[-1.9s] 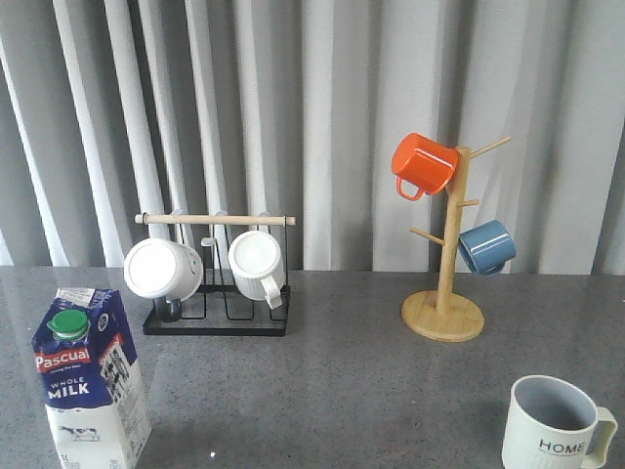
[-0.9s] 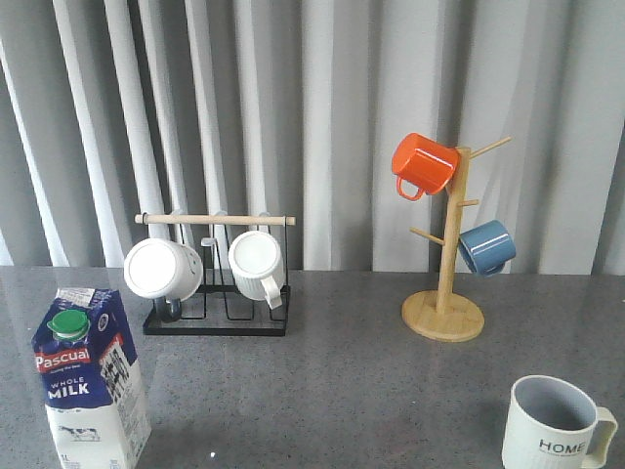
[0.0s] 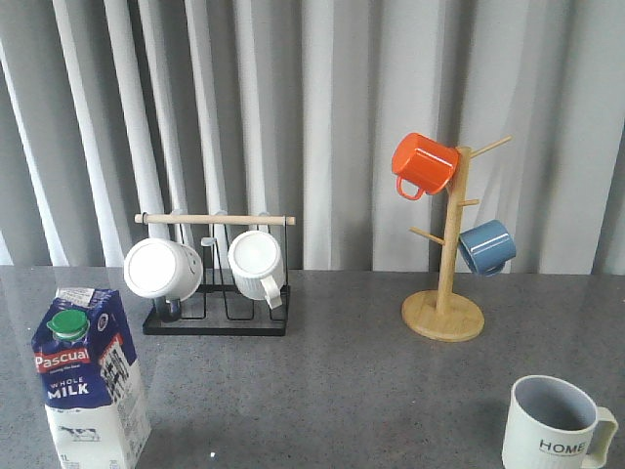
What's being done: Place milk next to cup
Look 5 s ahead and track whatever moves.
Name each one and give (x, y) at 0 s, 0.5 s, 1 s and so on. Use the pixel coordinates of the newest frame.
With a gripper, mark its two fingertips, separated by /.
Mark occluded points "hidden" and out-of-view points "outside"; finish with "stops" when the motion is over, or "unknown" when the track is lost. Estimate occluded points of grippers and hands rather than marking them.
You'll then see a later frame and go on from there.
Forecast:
white HOME mug: (556, 426) (556, 426) (556, 426) (556, 426) (556, 426) (556, 426) (556, 426) (558, 426) (550, 426) (474, 422) (398, 418)
robot's right gripper: outside outside outside outside outside outside outside outside outside (523, 408)/(525, 407) (444, 409)/(447, 408)

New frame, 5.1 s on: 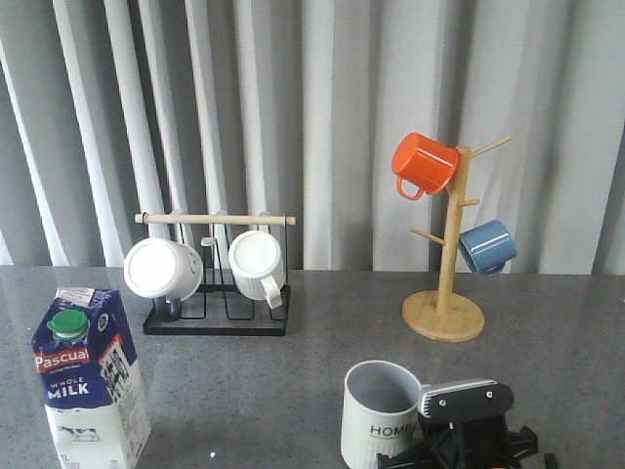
robot's left gripper: outside outside outside outside outside outside outside outside outside outside (26, 288)/(93, 289)
robot's right gripper: (442, 415)/(445, 415) (439, 417)/(445, 416) (431, 425)/(452, 421) (450, 426)/(473, 418) (569, 368)/(596, 362) outside outside stops

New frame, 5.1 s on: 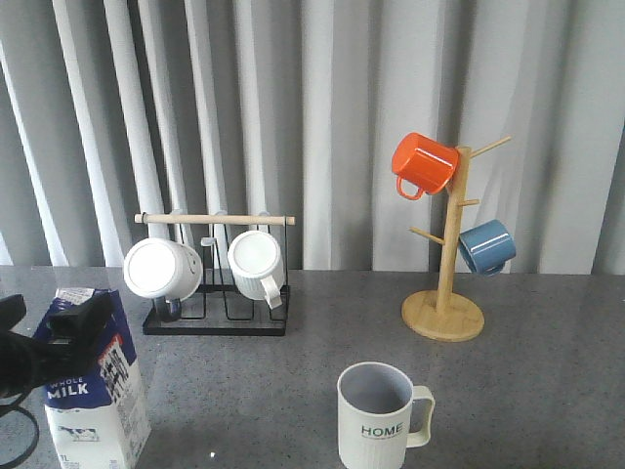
blue and white milk carton: (93, 382) (93, 382) (100, 380) (117, 325) (142, 321) (149, 329) (199, 327) (261, 347) (276, 368) (284, 383) (285, 386)
robot's left gripper: (40, 297)/(103, 297) (66, 332)/(125, 331) (87, 345)/(118, 344) (93, 293)/(124, 290) (120, 285)/(150, 284) (92, 304)/(124, 295) (190, 282)/(227, 277) (243, 319)/(279, 314) (257, 337)/(293, 331) (268, 348)/(304, 343) (264, 354)/(300, 350)

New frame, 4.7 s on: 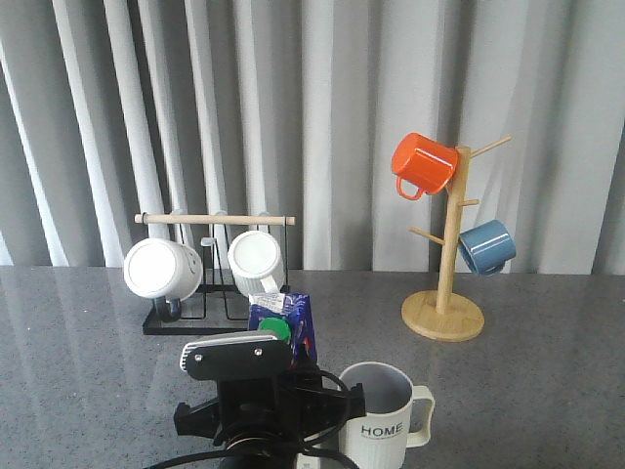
robot's left gripper: (266, 354)/(302, 350) (264, 354)/(300, 350) (264, 354)/(300, 350) (254, 352)/(322, 351) (233, 270)/(309, 266) (127, 166)/(130, 165) (57, 162)/(57, 162) (308, 178)/(308, 178) (117, 284)/(117, 284) outside outside

